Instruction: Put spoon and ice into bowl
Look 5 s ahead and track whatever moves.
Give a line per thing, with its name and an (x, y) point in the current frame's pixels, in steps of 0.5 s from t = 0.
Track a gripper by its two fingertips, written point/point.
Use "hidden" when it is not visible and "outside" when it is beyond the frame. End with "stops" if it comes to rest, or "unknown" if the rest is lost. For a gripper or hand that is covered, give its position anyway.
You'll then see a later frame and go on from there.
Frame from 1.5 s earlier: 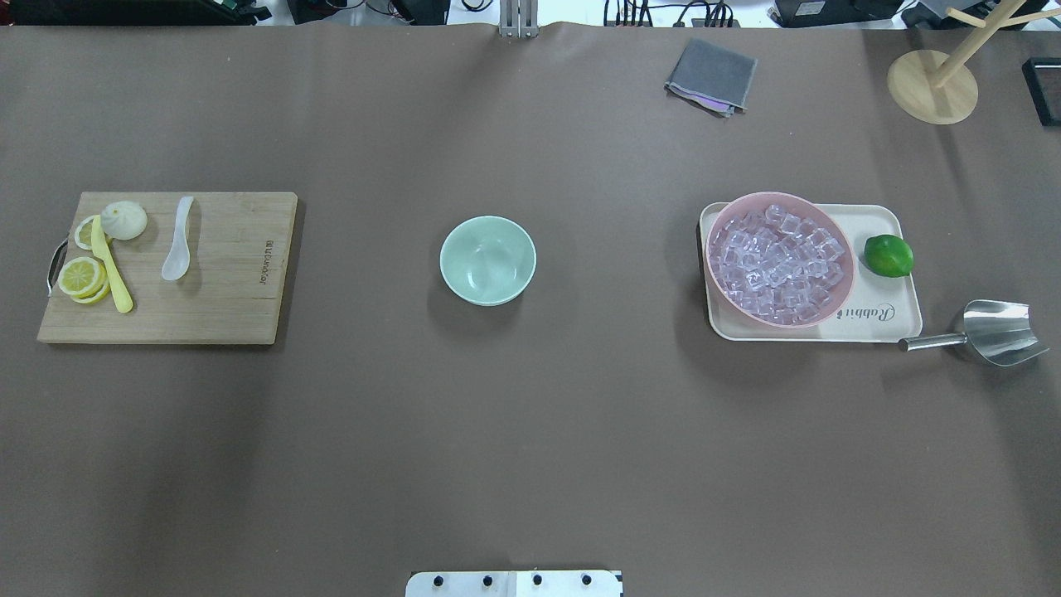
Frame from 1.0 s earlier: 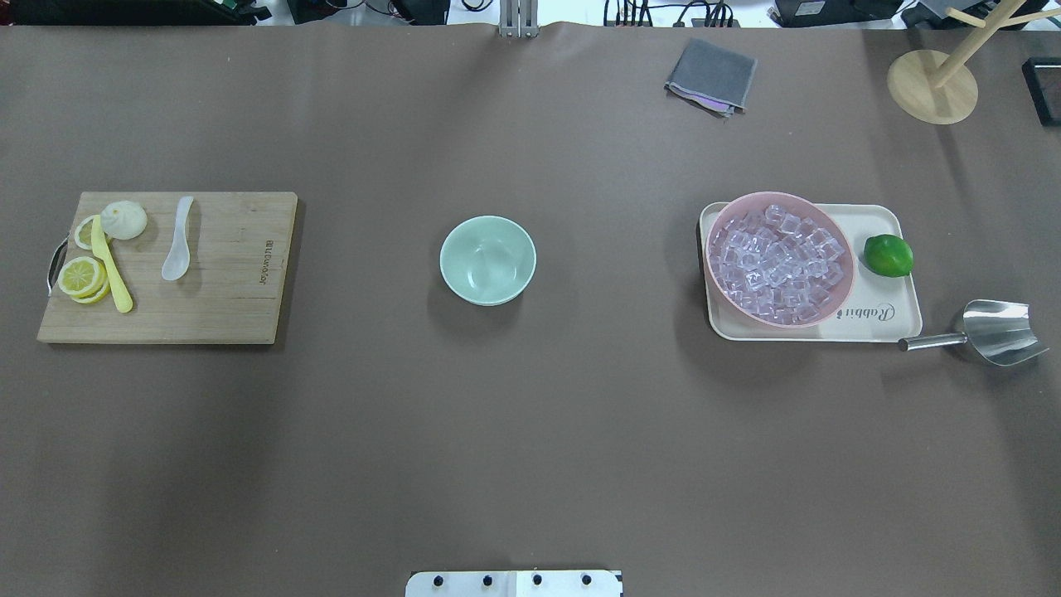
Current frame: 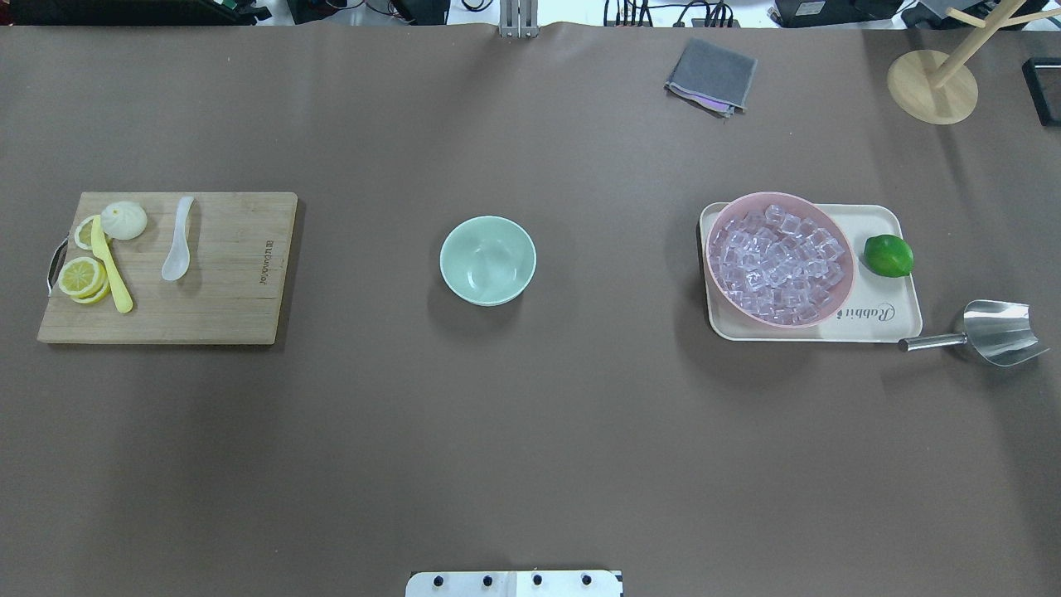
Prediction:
white ceramic spoon: (177, 242) (177, 242) (177, 242) (177, 242) (177, 242) (177, 242) (176, 242) (199, 238) (322, 242) (436, 258) (473, 250)
robot's left gripper: outside outside (24, 176)/(82, 184) (131, 186)/(184, 188) (175, 203)/(216, 205) (171, 215)/(207, 216) (182, 217)/(198, 218) (201, 208)/(210, 208) (321, 214)/(329, 209) (425, 233)/(434, 226) (458, 222)/(466, 214)
robot's right gripper: outside outside outside outside outside outside outside outside outside (1026, 223)/outside (980, 216)/(1049, 224)

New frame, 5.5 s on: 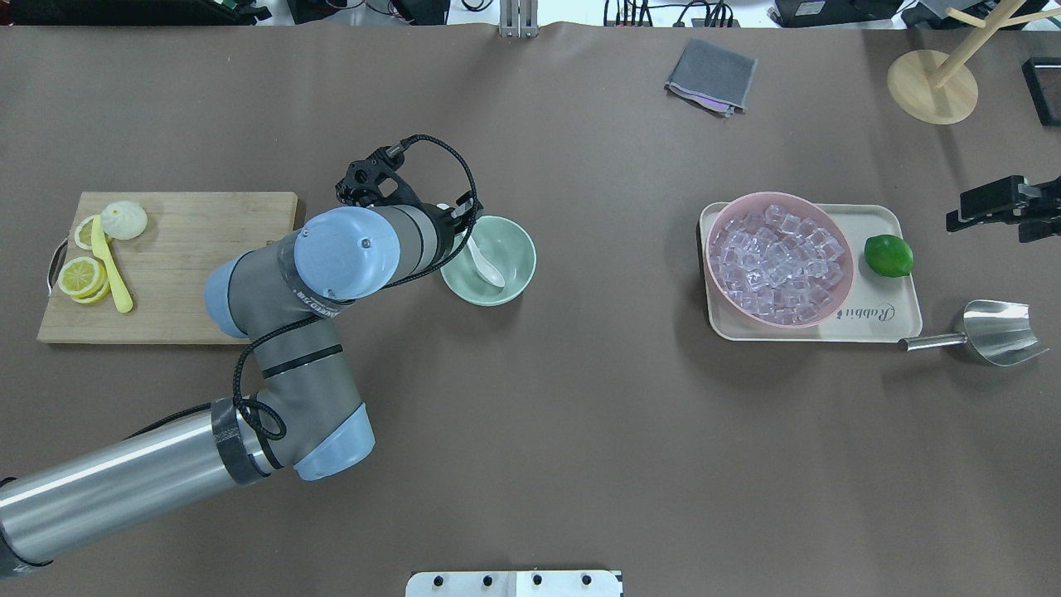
robot's left gripper: (451, 230)/(466, 220) (386, 260)/(450, 247) (247, 220)/(315, 236) (115, 187)/(179, 215) (90, 196)/(153, 225) (89, 197)/(151, 226) (92, 190)/(155, 219) (97, 183)/(159, 213) (108, 172)/(170, 203) stops
robot's right gripper: (952, 223)/(1020, 232) (926, 231)/(1002, 238) (838, 232)/(915, 240) (792, 259)/(864, 273) (757, 273)/(821, 291) (743, 266)/(793, 292) (737, 263)/(789, 300) (726, 269)/(769, 308) (718, 289)/(759, 326) (724, 301)/(753, 326) (728, 304)/(745, 319)

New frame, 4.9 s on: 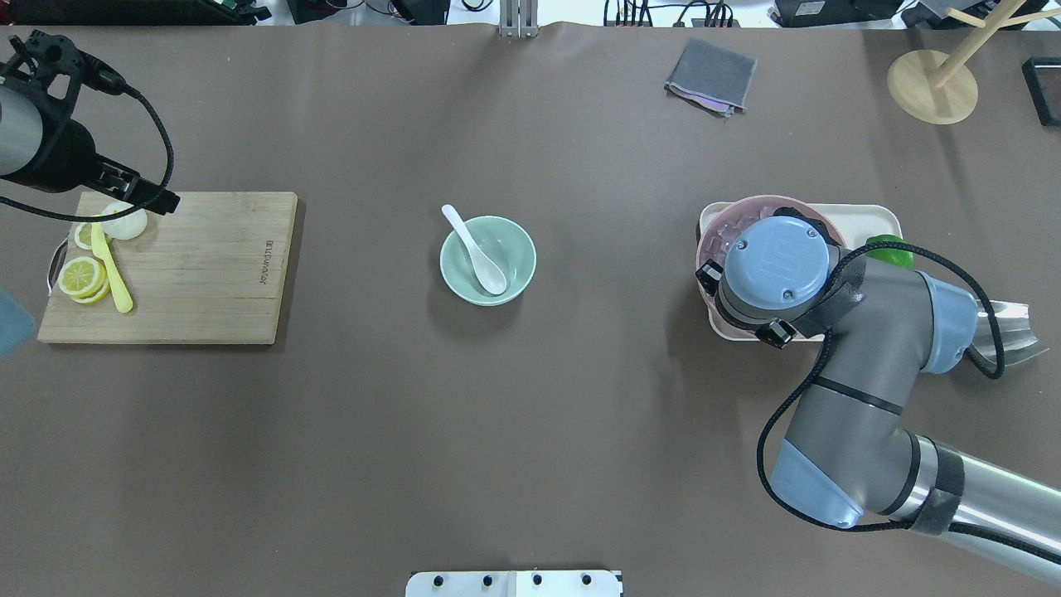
robot's left gripper: (112, 172)/(174, 203) (112, 177)/(173, 207) (111, 184)/(172, 212) (91, 203)/(152, 228) (51, 226)/(113, 248) (36, 232)/(100, 252) (29, 237)/(92, 256) (11, 255)/(73, 267) outside outside outside
robot's right gripper: (728, 305)/(746, 320) (731, 288)/(750, 303) (703, 264)/(724, 278) (602, 276)/(624, 289) (508, 259)/(529, 270) (483, 233)/(501, 244) (463, 210)/(502, 238) (505, 189)/(564, 221) (635, 173)/(704, 191) (851, 190)/(926, 183) outside

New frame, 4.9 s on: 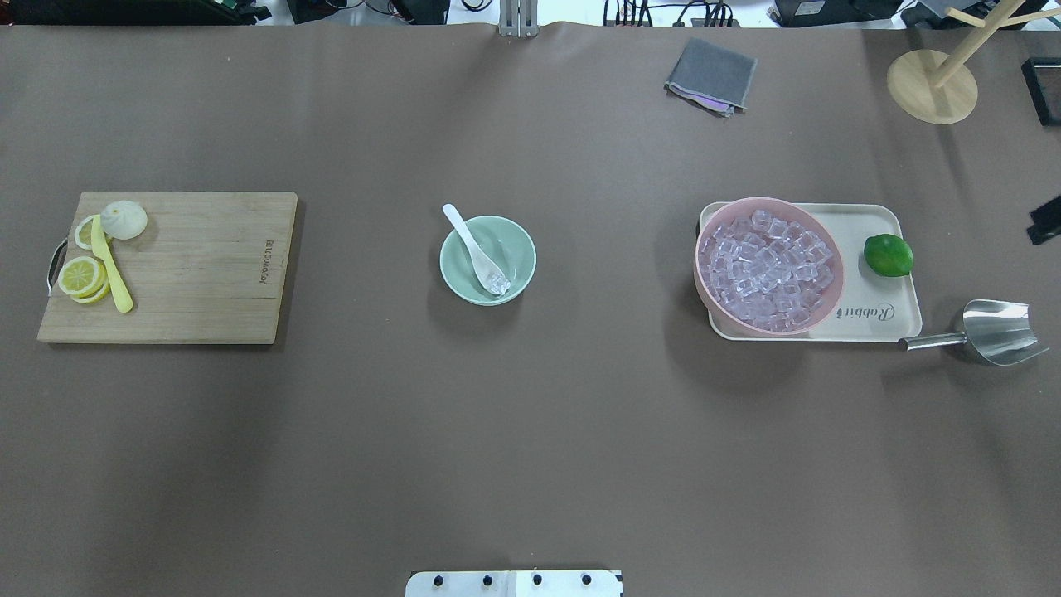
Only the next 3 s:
robot's right gripper: (1035, 238)/outside outside outside outside outside outside outside

